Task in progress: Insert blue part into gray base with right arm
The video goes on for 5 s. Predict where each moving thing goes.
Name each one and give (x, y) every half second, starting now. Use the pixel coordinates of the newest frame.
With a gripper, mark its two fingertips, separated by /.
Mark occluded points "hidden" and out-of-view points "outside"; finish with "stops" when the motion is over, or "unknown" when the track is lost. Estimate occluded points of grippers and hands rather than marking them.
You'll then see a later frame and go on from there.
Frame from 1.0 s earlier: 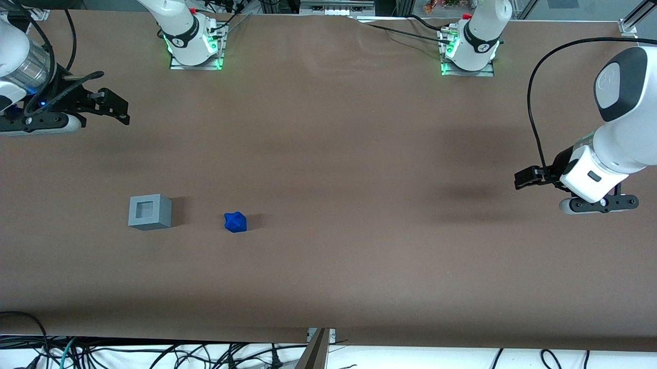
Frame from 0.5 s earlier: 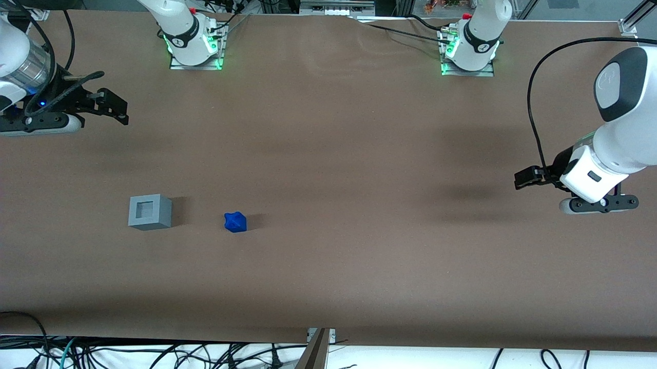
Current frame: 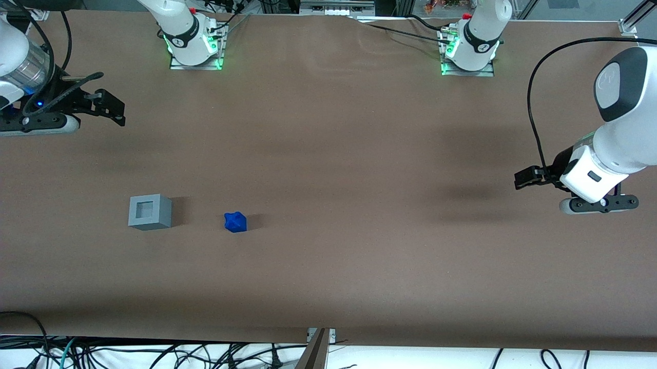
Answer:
gripper: (81, 125)/(122, 123) (81, 125)/(122, 123) (81, 125)/(122, 123) (81, 125)/(122, 123) (103, 138)/(142, 134) (169, 175)/(204, 170) (208, 195)/(239, 191) (217, 210)/(246, 206) (218, 215)/(246, 213) (223, 221)/(249, 219) (228, 224)/(243, 223)

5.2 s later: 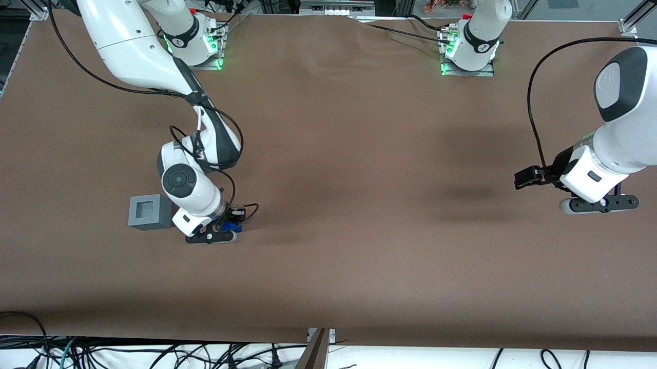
blue part: (232, 222) (188, 213) (143, 203) (133, 204) (137, 205) stops
gripper: (223, 224)/(238, 223) (181, 218)/(198, 216) (124, 202)/(142, 198) (120, 204)/(137, 199) (126, 207)/(142, 203) (127, 209)/(143, 206) (128, 209)/(144, 207) (132, 209)/(148, 207) (119, 214)/(149, 210) (119, 202)/(152, 198) (97, 158)/(134, 153)

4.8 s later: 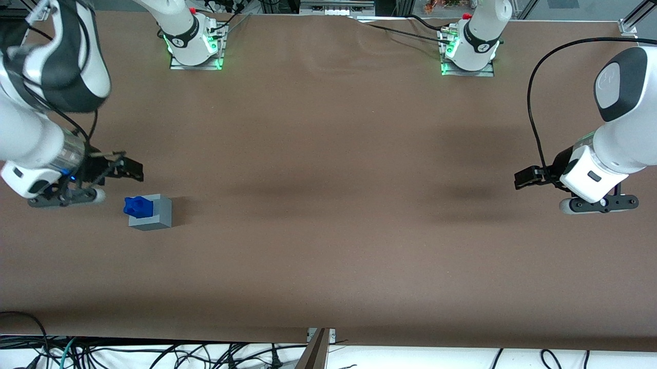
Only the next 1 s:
gripper: (105, 181)/(141, 177) (90, 145)/(128, 140) (91, 145)/(129, 139)

